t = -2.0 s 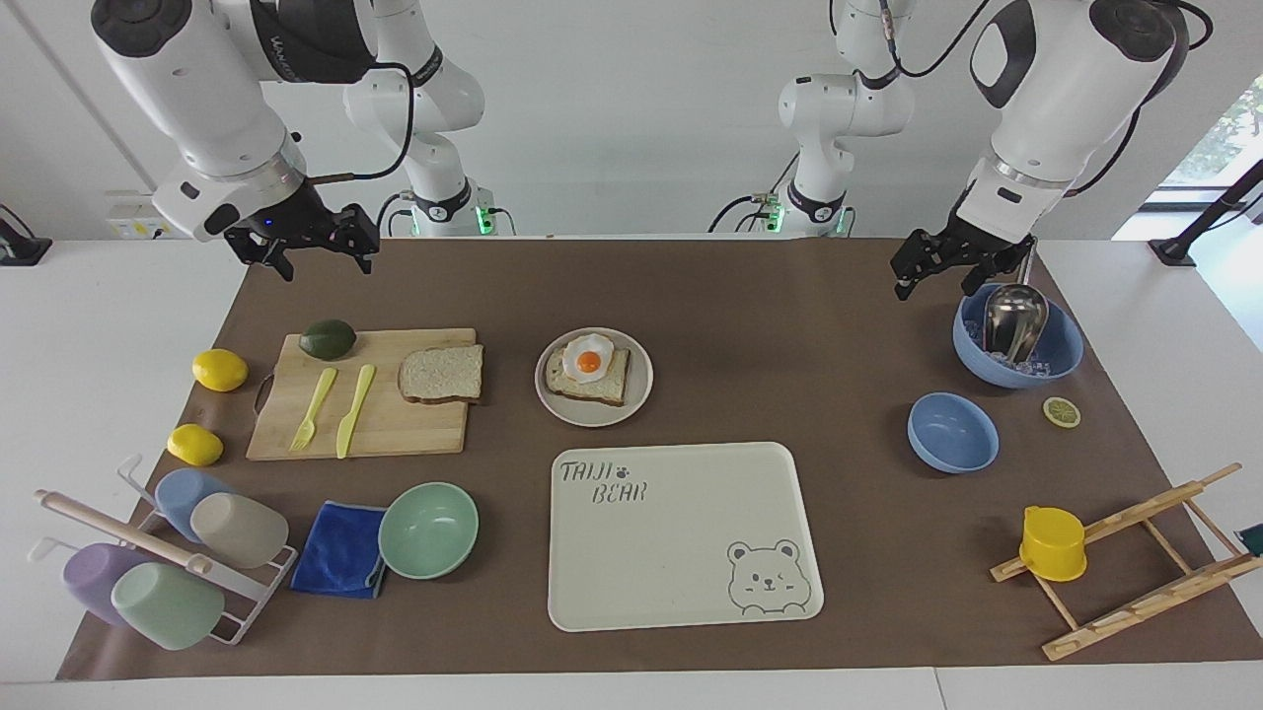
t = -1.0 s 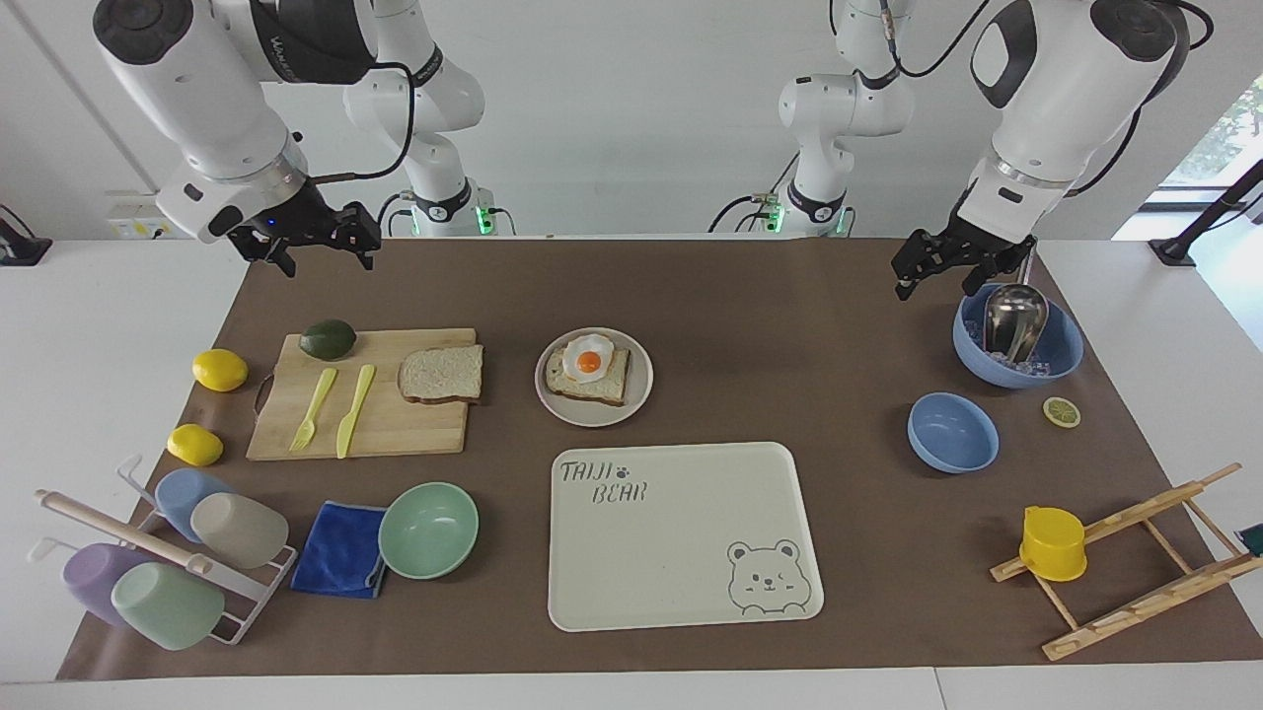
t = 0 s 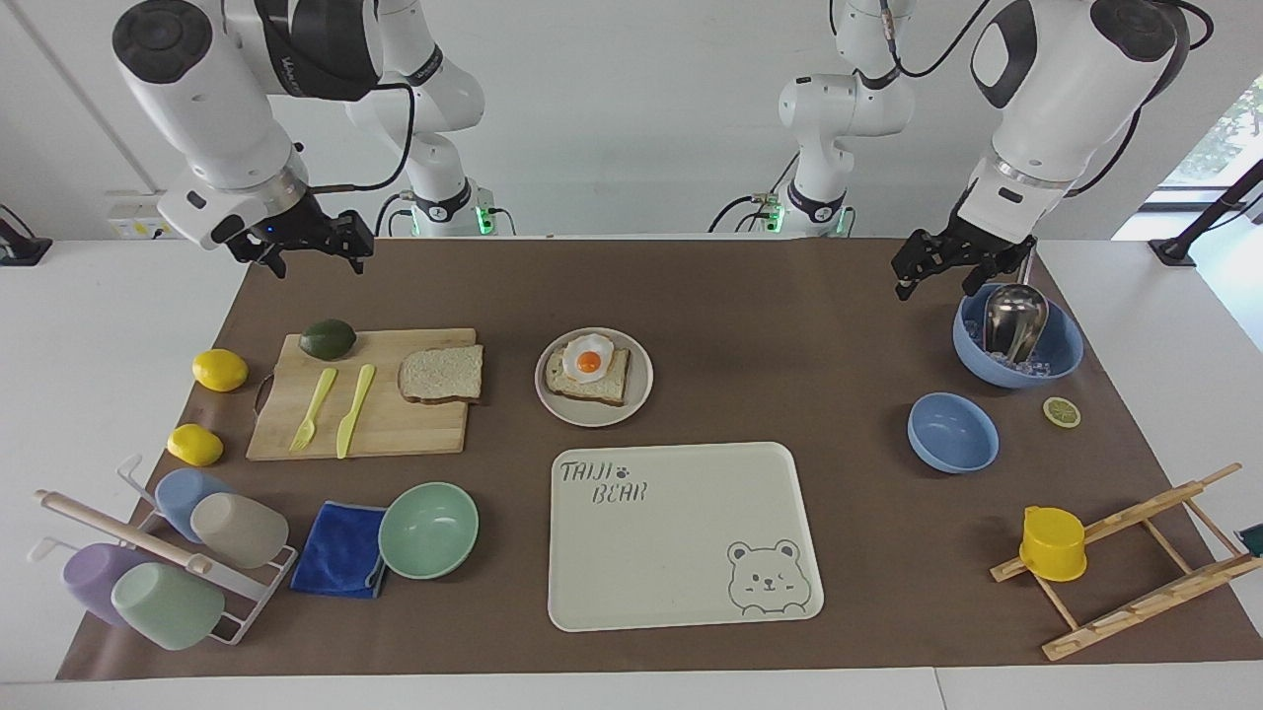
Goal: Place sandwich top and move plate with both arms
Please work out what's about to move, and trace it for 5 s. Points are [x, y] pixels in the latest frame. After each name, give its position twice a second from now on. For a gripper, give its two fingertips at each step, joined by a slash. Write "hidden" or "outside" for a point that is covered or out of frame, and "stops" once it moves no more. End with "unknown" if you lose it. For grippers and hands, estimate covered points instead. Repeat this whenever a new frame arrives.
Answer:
plain bread slice: [442, 373] [442, 373] [442, 373] [442, 373] [442, 373] [442, 373] [441, 373] [438, 373] [440, 362] [451, 319] [486, 300]
robot's right gripper: [286, 272]/[358, 268] [364, 317]/[428, 312] [424, 370]/[481, 370] [441, 373]/[496, 377] [444, 370]/[497, 376] [445, 368]/[497, 374] [448, 368]/[491, 373] [465, 371]/[476, 372] [458, 355]/[463, 356] [482, 291]/[487, 291] [502, 272]/[507, 273]

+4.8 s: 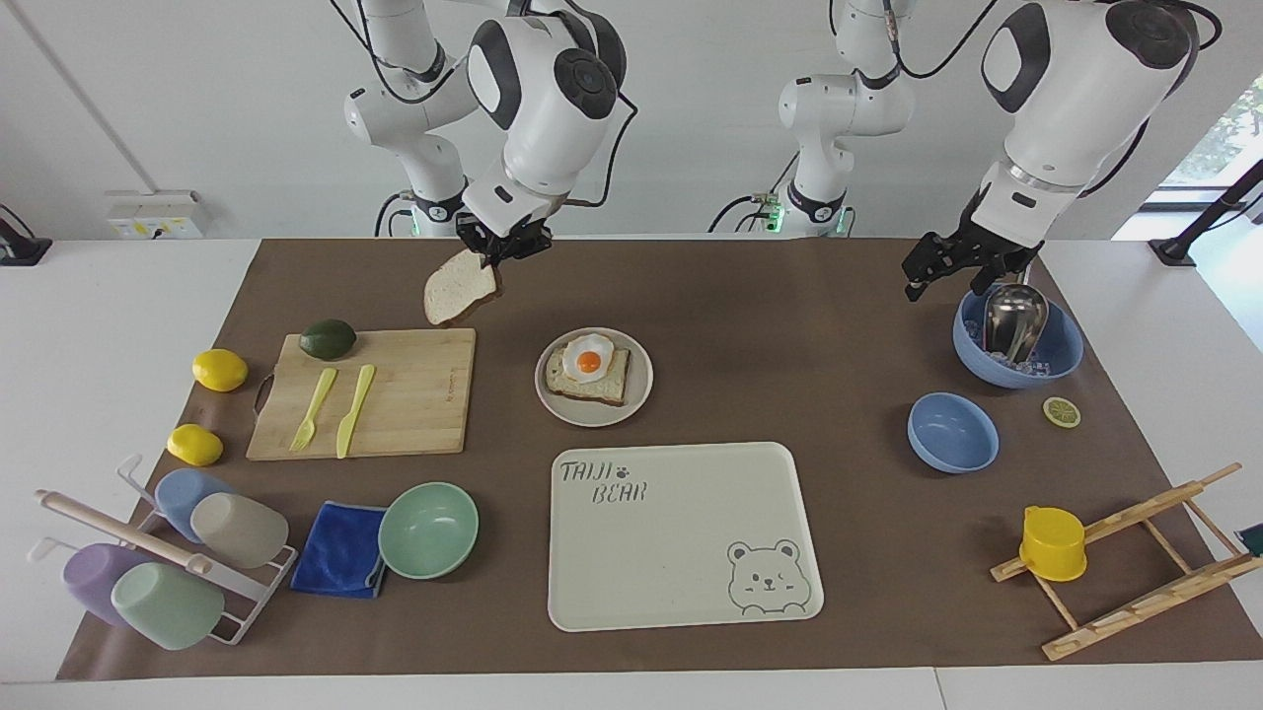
plain bread slice: [460, 286] [526, 320] [576, 348] [580, 355] [582, 359] [584, 364] stops
robot's left gripper: [916, 294]/[976, 289] [947, 296]/[1004, 287] [984, 296]/[1036, 283] [992, 294]/[1043, 280] [990, 295]/[1041, 281] [988, 298]/[1038, 284] [984, 300]/[1035, 286] [955, 304]/[1005, 294] [869, 325]/[916, 324] [752, 346]/[800, 351] [678, 373]/[725, 380]
robot's right gripper: [483, 263]/[488, 264] [561, 288]/[566, 288] [591, 331]/[595, 331] [601, 338]/[605, 339] [602, 342]/[606, 342] [609, 348]/[616, 348] [596, 345]/[634, 349] [570, 348]/[627, 353] [434, 350]/[500, 349] [330, 323]/[402, 320] [287, 305]/[359, 301]

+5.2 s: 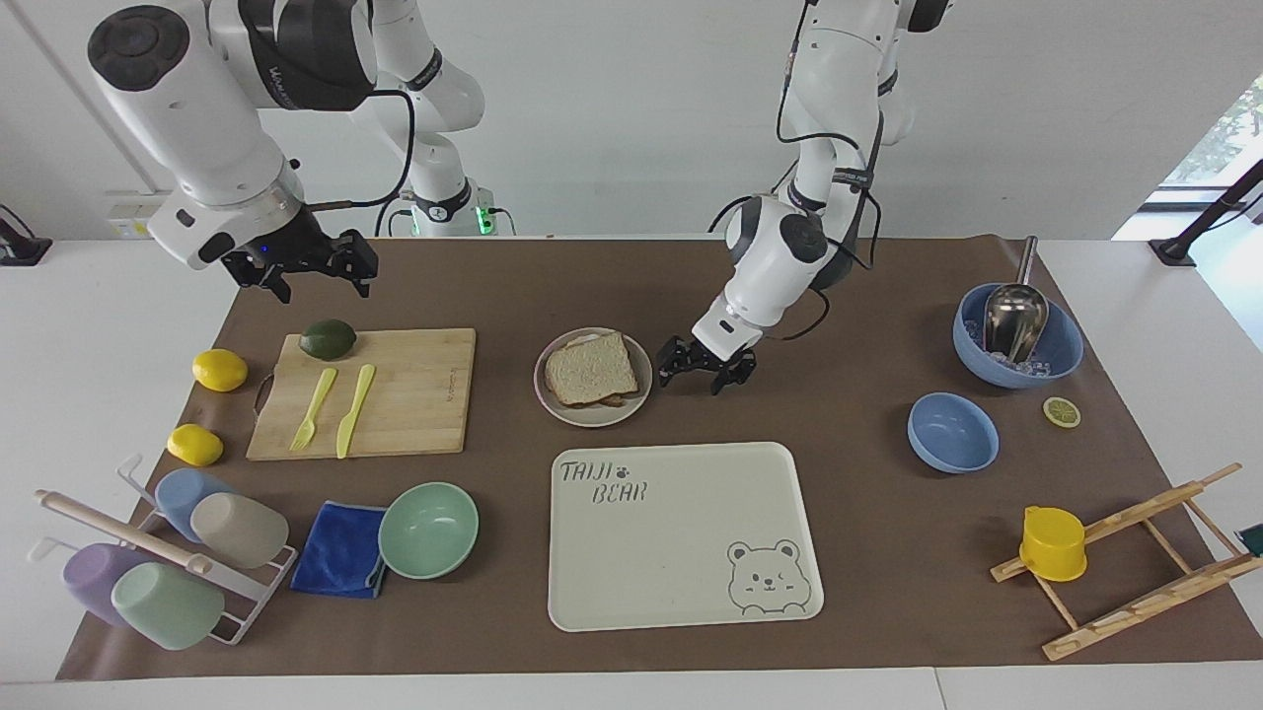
plain bread slice: [590, 369] [590, 369] [590, 369] [593, 370] [595, 377] [601, 386] [614, 391] [642, 422] [669, 489] [687, 527] [693, 538]
small round plate: [594, 377] [594, 377] [594, 377] [595, 377] [596, 380] [600, 384] [612, 389] [637, 419] [663, 483] [679, 521] [685, 532]
sandwich base bread slice: [588, 375] [588, 375] [588, 375] [591, 376] [592, 382] [596, 388] [607, 393] [630, 424] [653, 489] [669, 525] [675, 536]
fried egg: hidden hidden hidden hidden [589, 362] [590, 368] [601, 372] [621, 399] [643, 461] [658, 500] [663, 511]
robot's left gripper: [663, 385]/[709, 392] [647, 393]/[691, 402] [640, 384]/[682, 394] [644, 385]/[671, 391] [651, 383]/[653, 383] [651, 382]/[653, 383] [666, 381]/[669, 381] [706, 405]/[708, 405] [726, 468]/[728, 468] [740, 499]/[741, 499] [743, 508]/[745, 508]
robot's right gripper: [290, 297]/[362, 292] [299, 289]/[370, 283] [290, 278]/[361, 271] [286, 278]/[358, 271] [285, 280]/[357, 274] [282, 279]/[354, 273] [277, 273]/[350, 267] [278, 273]/[351, 267] [277, 271]/[350, 266] [257, 269]/[329, 266] [249, 269]/[321, 266]

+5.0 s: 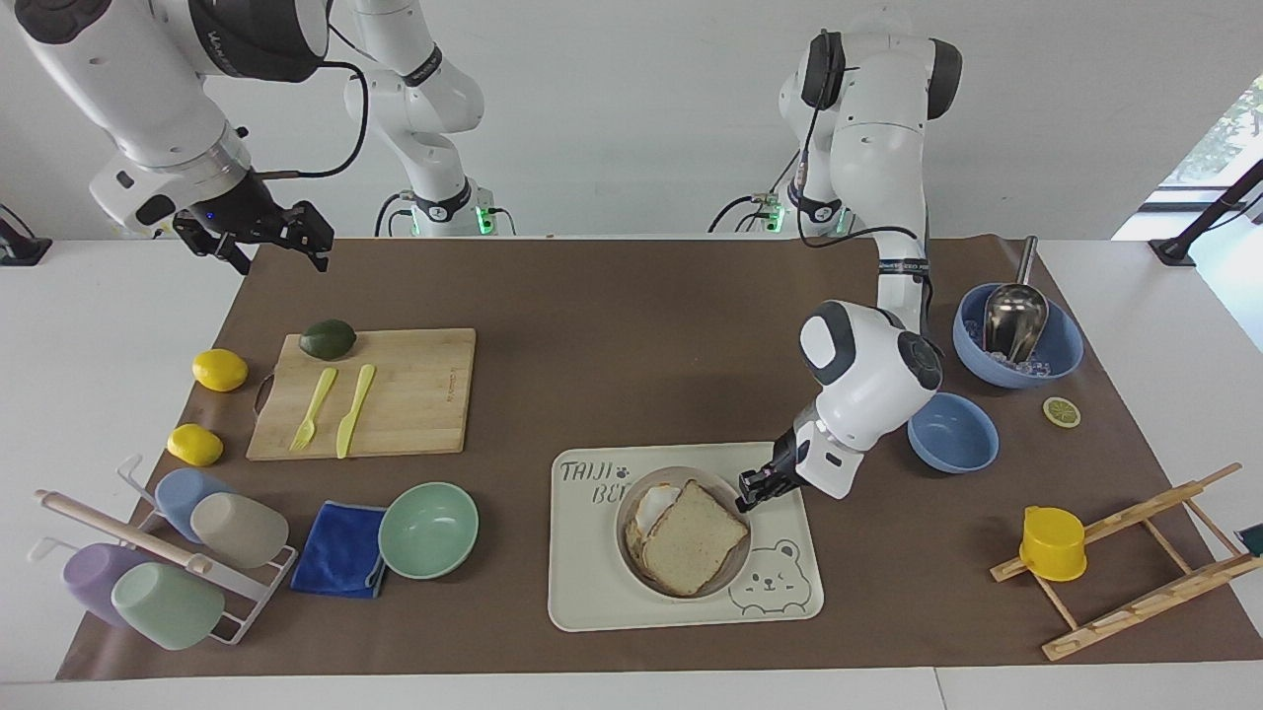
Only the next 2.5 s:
robot's left gripper: [743, 508]/[745, 508] [734, 509]/[761, 504] [745, 489]/[790, 483] [833, 437]/[883, 428] [895, 347]/[954, 339] [937, 266]/[997, 263]

